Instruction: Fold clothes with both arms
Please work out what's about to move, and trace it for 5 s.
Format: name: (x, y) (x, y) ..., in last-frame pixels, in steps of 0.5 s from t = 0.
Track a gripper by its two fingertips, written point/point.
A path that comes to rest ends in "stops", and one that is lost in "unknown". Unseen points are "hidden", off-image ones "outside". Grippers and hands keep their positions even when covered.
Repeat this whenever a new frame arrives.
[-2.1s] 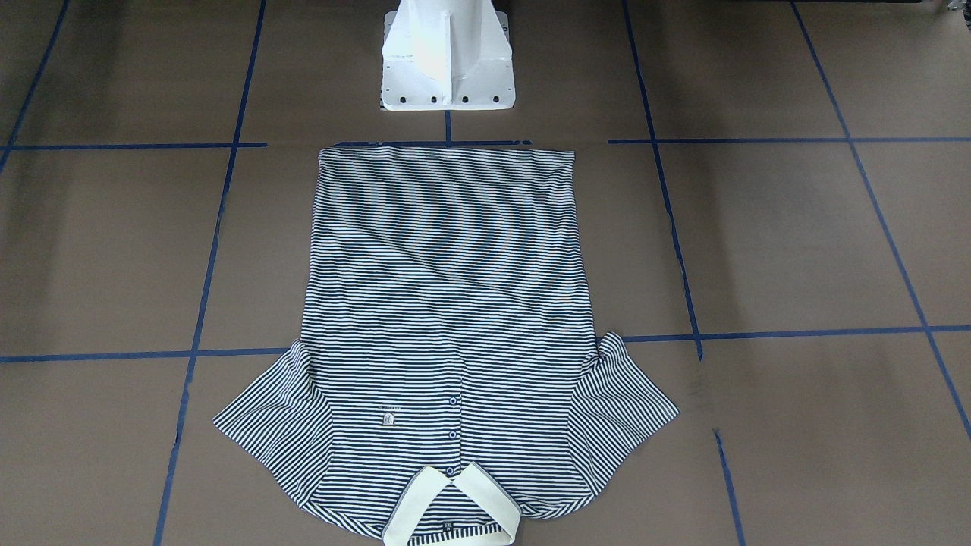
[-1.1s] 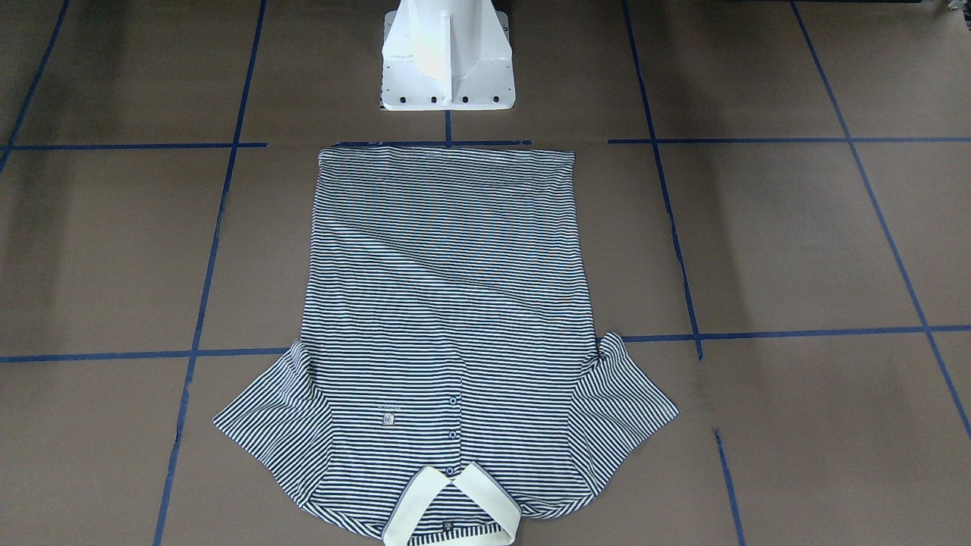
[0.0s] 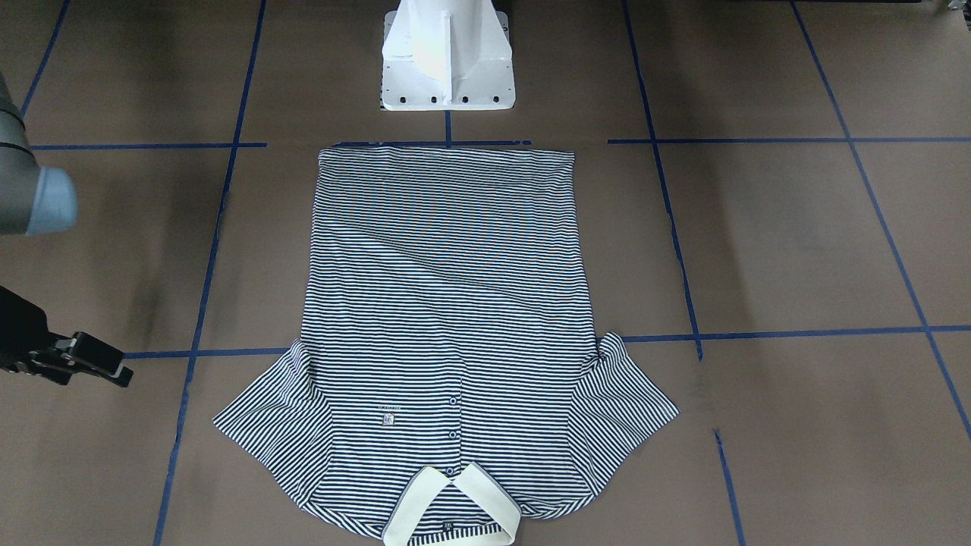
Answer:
robot's left gripper: outside outside outside outside outside outside outside/(926, 269) (848, 328)/(793, 310) (764, 383)/(708, 372) (709, 421)/(667, 419) (693, 421)/(659, 421)
robot's right gripper: (127, 380)/(71, 379) (226, 406)/(181, 393) (241, 427)/(204, 414) (237, 429)/(205, 418) (231, 425)/(219, 421) (253, 416)/(252, 416) (315, 427)/(315, 427) (371, 438)/(371, 438) (395, 435)/(376, 430) (379, 416)/(322, 404) (288, 391)/(233, 381)

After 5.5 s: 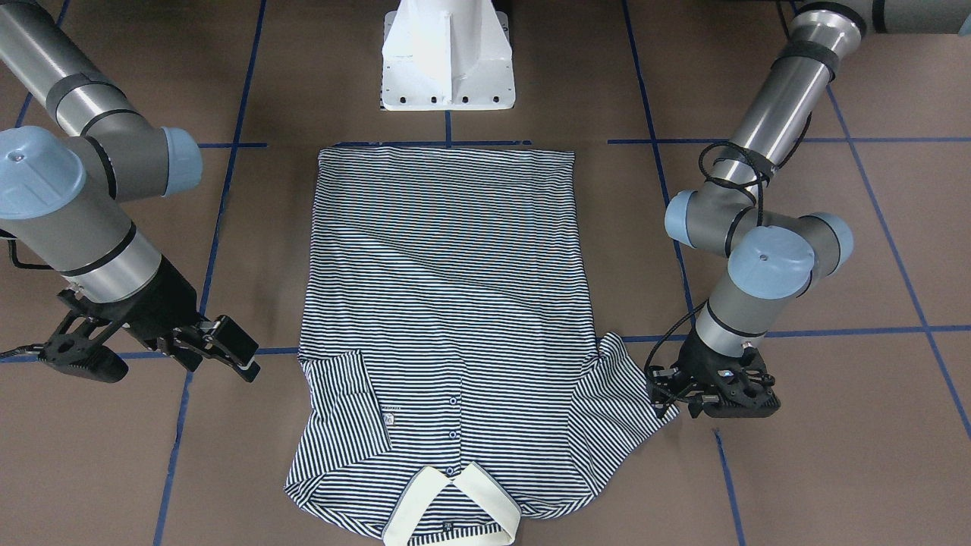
robot's left gripper: (689, 418)/(657, 418) (685, 416)/(654, 416) (674, 418)/(658, 417) (648, 421)/(647, 421) (587, 412)/(586, 412) (542, 413)/(542, 413) (536, 411)/(534, 411) (550, 371)/(510, 365) (591, 303)/(552, 294) (598, 298)/(560, 290) (604, 297)/(565, 289)
robot's right gripper: (254, 377)/(201, 368) (243, 372)/(191, 363) (241, 369)/(188, 360) (238, 367)/(186, 358) (237, 366)/(185, 357) (237, 365)/(185, 356) (241, 358)/(189, 349) (299, 293)/(251, 288) (346, 222)/(305, 216) (358, 176)/(326, 165) (348, 166)/(320, 153)

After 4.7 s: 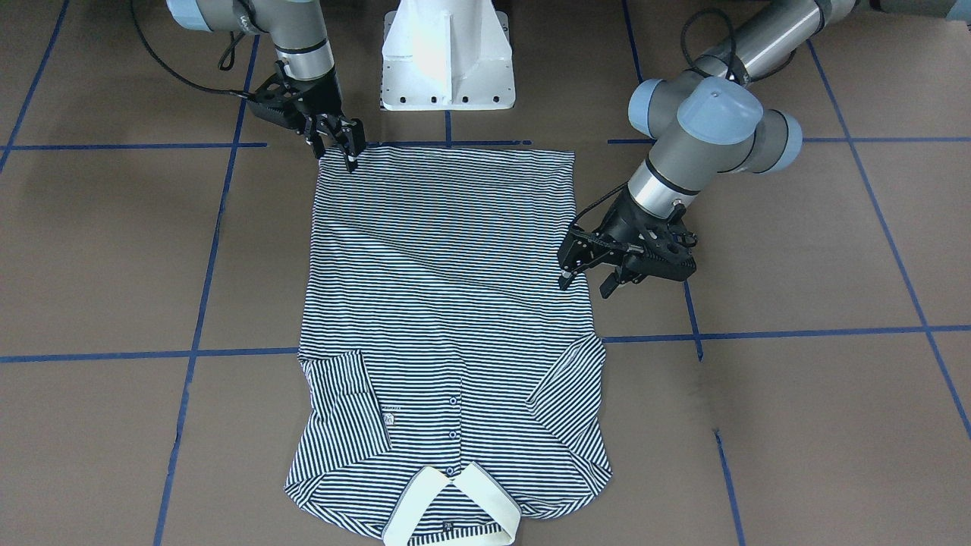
robot's left gripper: (599, 298)/(561, 290) (606, 296)/(567, 288) (608, 295)/(569, 287) (603, 290)/(564, 283) (586, 230)/(550, 226) (579, 183)/(547, 184) (576, 160)/(546, 163) (576, 157)/(547, 160) (578, 160)/(556, 162) (565, 160)/(564, 160) (557, 126)/(557, 126)
robot's right gripper: (353, 171)/(323, 159) (346, 164)/(320, 152) (341, 161)/(319, 151) (330, 156)/(329, 156) (332, 151)/(331, 150) stops

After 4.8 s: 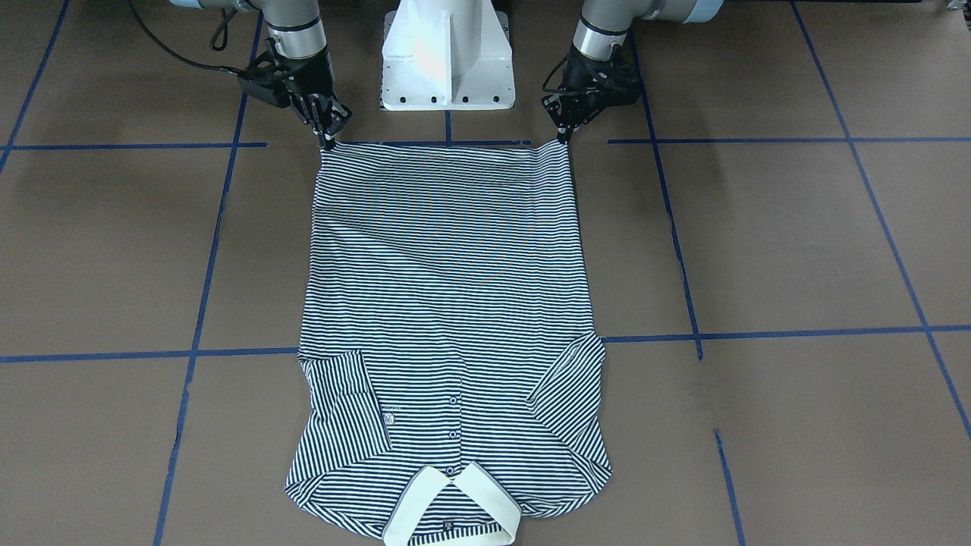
striped polo shirt: (449, 340) (451, 318) (453, 297) (456, 298) (461, 321) (465, 343) (468, 356) stops
robot's left gripper: (561, 145)/(561, 146) (546, 94)/(545, 94) (545, 81)/(544, 82) (565, 124)/(564, 124) (587, 211)/(586, 211) (613, 277)/(612, 278) (625, 322)/(624, 322) (633, 356)/(632, 356) (637, 374)/(636, 375) (639, 381)/(637, 381) (637, 380)/(627, 382)
robot's right gripper: (330, 149)/(330, 149) (318, 122)/(317, 122) (310, 99)/(309, 99) (314, 133)/(314, 132) (307, 256)/(306, 256) (294, 355)/(293, 354) (312, 404)/(311, 404) (310, 416)/(309, 415) (315, 421)/(314, 420) (321, 420)/(317, 418) (340, 430)/(310, 415)

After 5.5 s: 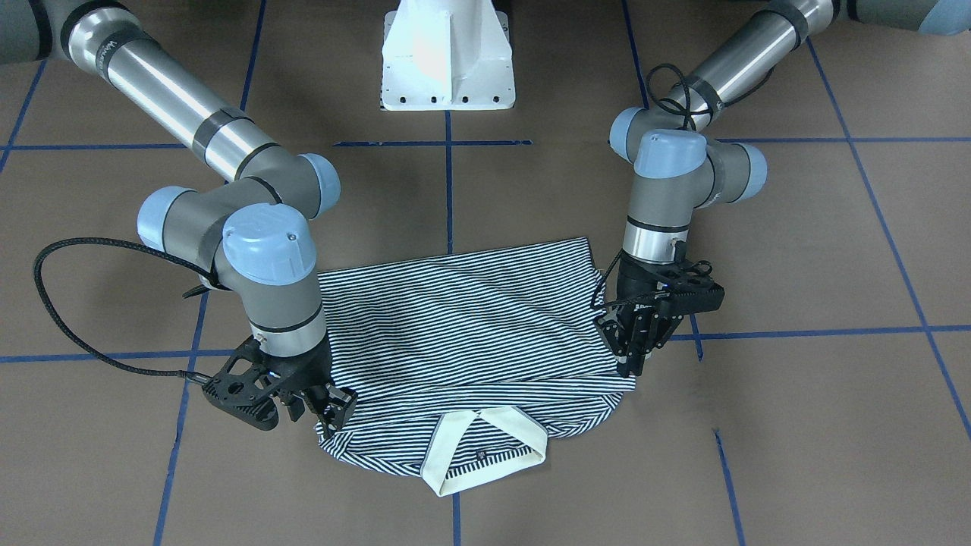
striped polo shirt: (470, 359) (470, 359) (470, 359) (470, 359) (470, 359) (448, 318) (421, 269) (408, 241) (401, 222) (398, 212) (398, 212)
robot's left gripper: (632, 377)/(621, 379) (627, 371)/(615, 372) (624, 369)/(612, 371) (623, 368)/(611, 370) (623, 368)/(611, 370) (620, 367)/(608, 368) (607, 357)/(595, 358) (575, 313)/(563, 313) (569, 241)/(552, 240) (567, 211)/(545, 214) (555, 202)/(533, 207)
robot's right gripper: (331, 432)/(300, 417) (323, 340)/(291, 329) (329, 303)/(295, 290) (331, 290)/(302, 279) (322, 282)/(320, 282) (320, 250)/(320, 250) (325, 159)/(325, 159) (337, 77)/(333, 76) (340, 103)/(309, 92) (296, 197)/(249, 181) (278, 220)/(228, 204)

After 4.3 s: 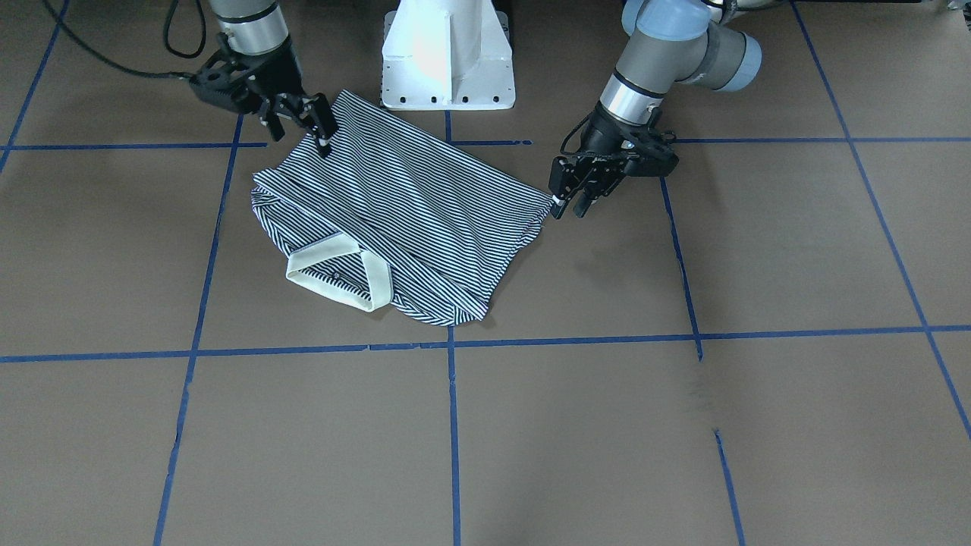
striped polo shirt: (398, 212) (398, 212) (398, 212) (398, 212) (398, 212) (398, 212) (413, 220) (444, 237) (464, 259) (482, 283) (499, 305)
robot's left gripper: (574, 219)/(553, 220) (555, 203)/(532, 208) (558, 203)/(536, 208) (562, 204)/(540, 210) (561, 204)/(541, 209) (553, 206)/(547, 208) (559, 209)/(559, 209) (599, 258)/(599, 258) (621, 368)/(621, 368) (634, 427)/(632, 427) (643, 370)/(629, 371)
robot's right gripper: (326, 154)/(282, 139) (280, 217)/(230, 201) (277, 221)/(228, 204) (276, 222)/(227, 205) (275, 223)/(226, 205) (271, 224)/(222, 206) (270, 224)/(221, 207) (271, 224)/(222, 206) (273, 221)/(225, 203) (280, 218)/(231, 201) (354, 200)/(302, 190)

